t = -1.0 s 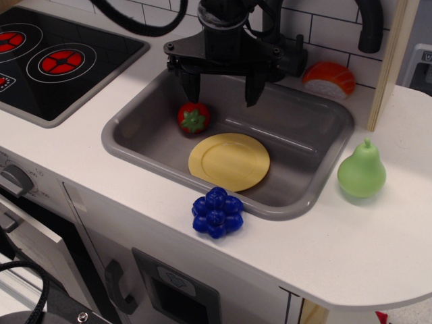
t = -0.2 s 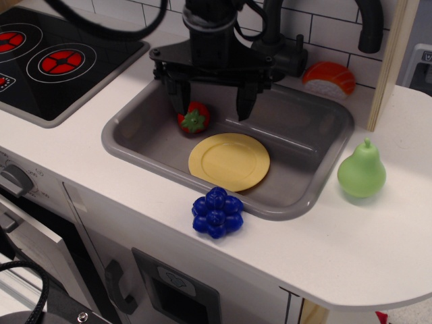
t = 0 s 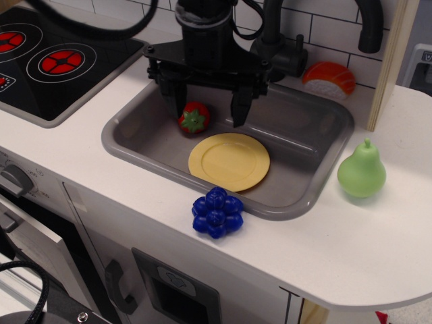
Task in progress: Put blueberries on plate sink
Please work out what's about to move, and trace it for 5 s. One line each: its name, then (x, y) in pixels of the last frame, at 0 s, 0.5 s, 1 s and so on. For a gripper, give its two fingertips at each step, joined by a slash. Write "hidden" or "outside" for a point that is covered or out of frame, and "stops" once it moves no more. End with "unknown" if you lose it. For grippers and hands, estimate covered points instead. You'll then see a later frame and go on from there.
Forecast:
blue toy blueberry cluster: (217, 213) (217, 213) (217, 213) (218, 214) (222, 216) (220, 204) (229, 142) (229, 125) (225, 134) (224, 156) (223, 160)
black robot gripper: (178, 119)/(237, 127) (171, 165)/(233, 180) (183, 196)/(245, 215) (188, 208)/(248, 226) (192, 218)/(250, 236) (192, 207)/(249, 222) (201, 150)/(259, 155) (204, 133)/(255, 134) (205, 142)/(248, 144) (202, 145)/(250, 147) (203, 128)/(254, 128)

